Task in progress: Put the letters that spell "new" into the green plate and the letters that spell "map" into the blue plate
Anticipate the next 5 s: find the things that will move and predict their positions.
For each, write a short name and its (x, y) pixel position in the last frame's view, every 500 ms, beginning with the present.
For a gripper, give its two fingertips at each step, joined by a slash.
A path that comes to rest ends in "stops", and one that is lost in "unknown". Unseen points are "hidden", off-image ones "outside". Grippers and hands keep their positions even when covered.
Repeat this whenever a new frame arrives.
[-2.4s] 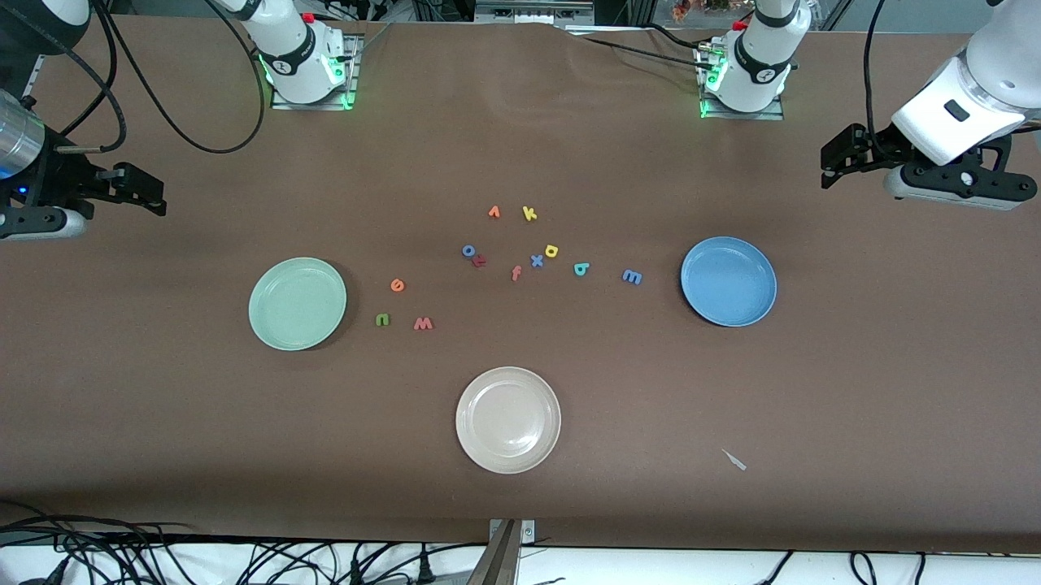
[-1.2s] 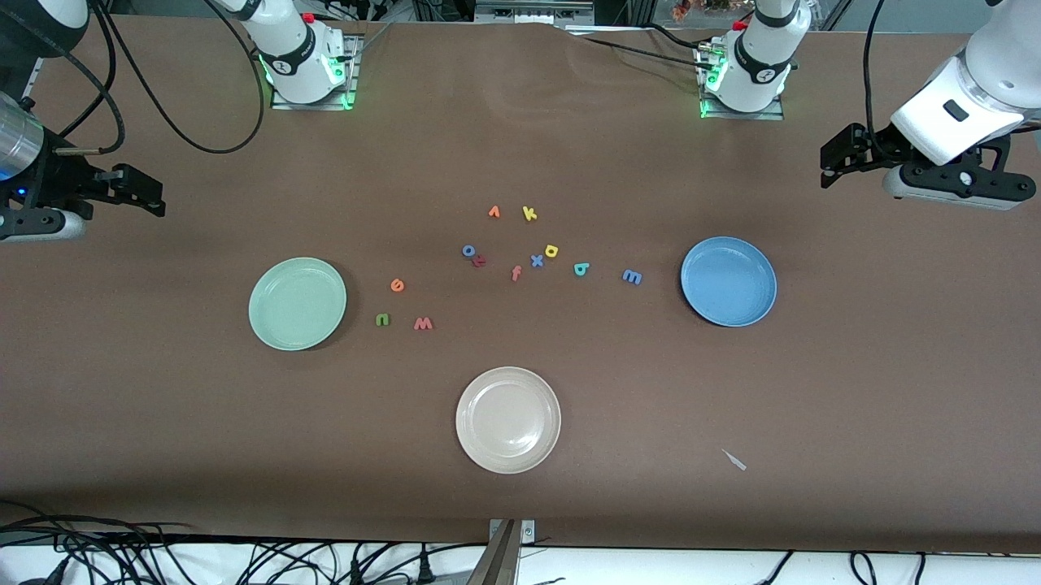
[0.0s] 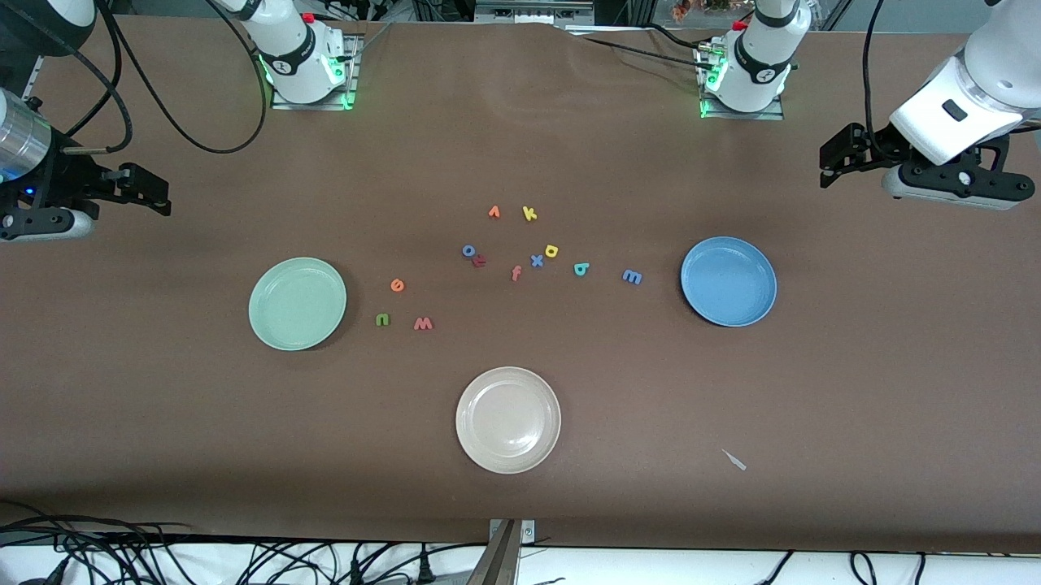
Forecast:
robot's left gripper: (824, 181)/(891, 191) (824, 181)/(891, 191) (824, 180)/(891, 191) (824, 180)/(891, 190) (824, 180)/(891, 190) (824, 180)/(891, 190) (825, 180)/(892, 191) (825, 180)/(892, 191) (823, 180)/(890, 190) (822, 178)/(888, 188) (801, 178)/(866, 191)

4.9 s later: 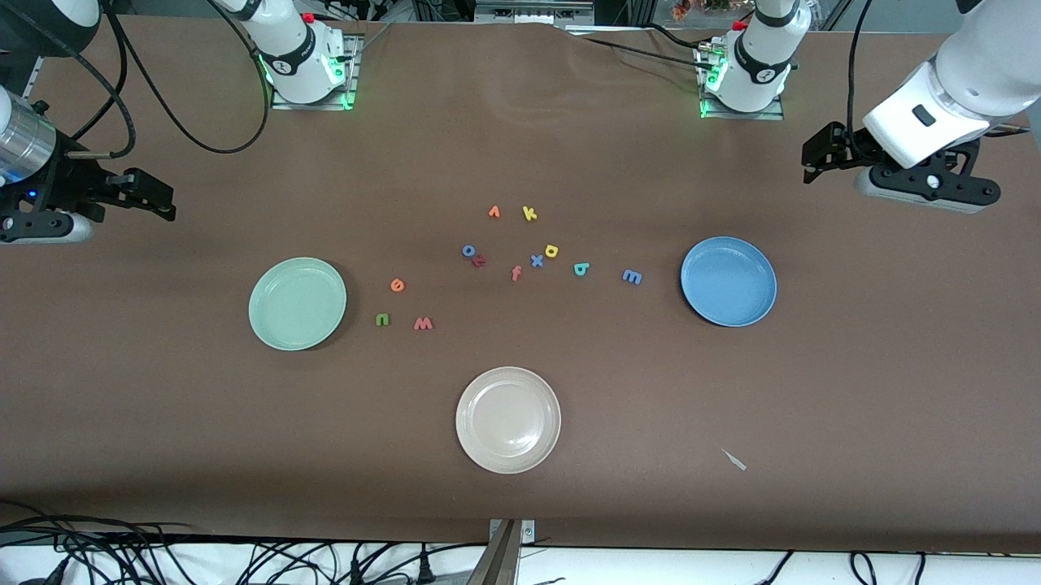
robot's left gripper: (807, 177)/(873, 189) (746, 187)/(805, 206) (635, 213)/(679, 241) (624, 211)/(665, 241) (624, 211)/(665, 241) (622, 210)/(662, 240) (619, 220)/(647, 258) (622, 222)/(645, 262) (633, 242)/(645, 284) (636, 255)/(636, 294) (629, 252)/(628, 285)
robot's right gripper: (107, 216)/(171, 215) (102, 216)/(167, 216) (120, 220)/(183, 217) (181, 244)/(238, 238) (255, 294)/(307, 290) (330, 321)/(378, 316) (359, 325)/(403, 317) (358, 317)/(400, 307) (360, 316)/(398, 306) (366, 317)/(398, 309) (372, 319)/(396, 313)

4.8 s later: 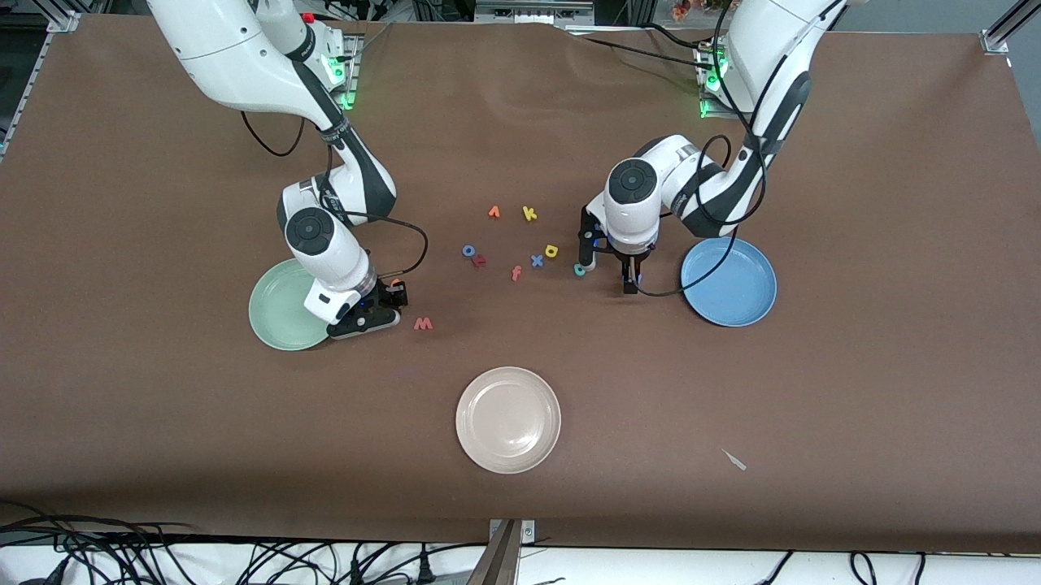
blue letter m: (633, 276) (633, 276) (633, 276) (638, 278) hidden hidden (701, 281) stops
robot's left gripper: (631, 251)/(630, 287) (629, 260)/(627, 285) (629, 269)/(628, 280) (638, 273)/(638, 284) (695, 268)/(696, 281) (707, 265)/(708, 281) (670, 245)/(678, 286) (608, 223)/(612, 263) (575, 214)/(578, 251) (578, 240)/(579, 274) (582, 252)/(582, 275)
robot's right gripper: (370, 318)/(397, 311) (374, 320)/(394, 315) (378, 320)/(390, 317) (361, 316)/(373, 313) (301, 315)/(314, 311) (279, 304)/(291, 300) (275, 307)/(299, 300) (318, 310)/(346, 304) (381, 318)/(410, 316) (415, 315)/(445, 314) (411, 319)/(440, 318)

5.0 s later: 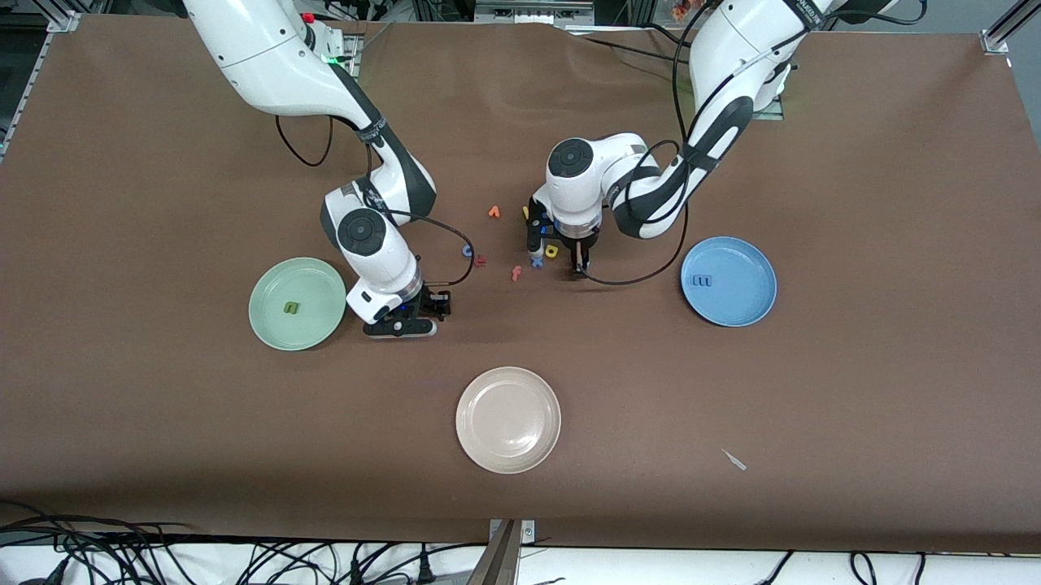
robot's left gripper: (582, 252)/(582, 275) (582, 265)/(583, 276) (632, 262)/(636, 274) (704, 251)/(710, 263) (707, 251)/(714, 264) (700, 243)/(721, 279) (665, 232)/(686, 270) (583, 218)/(596, 258) (553, 221)/(558, 254) (553, 234)/(557, 267) (552, 234)/(555, 265)
robot's right gripper: (411, 319)/(440, 318) (408, 324)/(437, 323) (410, 325)/(434, 323) (414, 327)/(430, 326) (336, 326)/(353, 323) (315, 293)/(331, 291) (299, 290)/(332, 286) (344, 283)/(377, 283) (379, 275)/(411, 277) (378, 283)/(409, 285) (379, 287)/(410, 289)

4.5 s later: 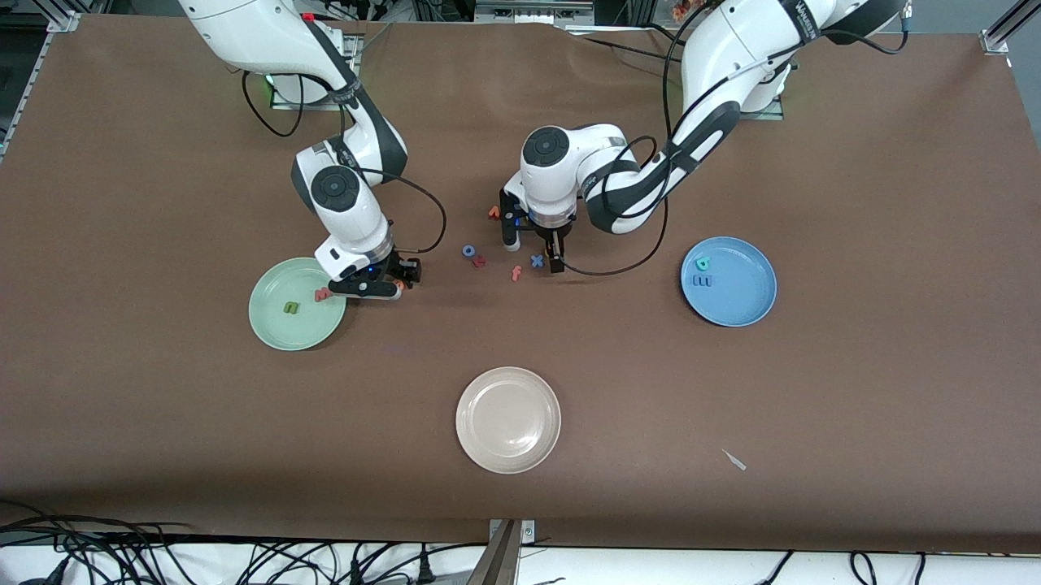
orange letter e: (397, 284) hidden hidden hidden hidden hidden (305, 284) stops
robot's left gripper: (553, 234)/(557, 267) (552, 234)/(555, 266) (551, 247)/(552, 258) (587, 252)/(590, 265) (659, 258)/(663, 271) (703, 264)/(707, 277) (712, 256)/(722, 285) (708, 238)/(733, 280) (696, 221)/(734, 264) (759, 241)/(817, 271) (809, 206)/(877, 214)
robot's right gripper: (378, 283)/(409, 285) (379, 287)/(410, 289) (383, 289)/(410, 291) (391, 291)/(404, 292) (327, 291)/(341, 291) (294, 283)/(307, 282) (275, 284)/(310, 280) (243, 273)/(291, 271) (164, 224)/(221, 218) (156, 225)/(214, 218) (130, 222)/(191, 216)

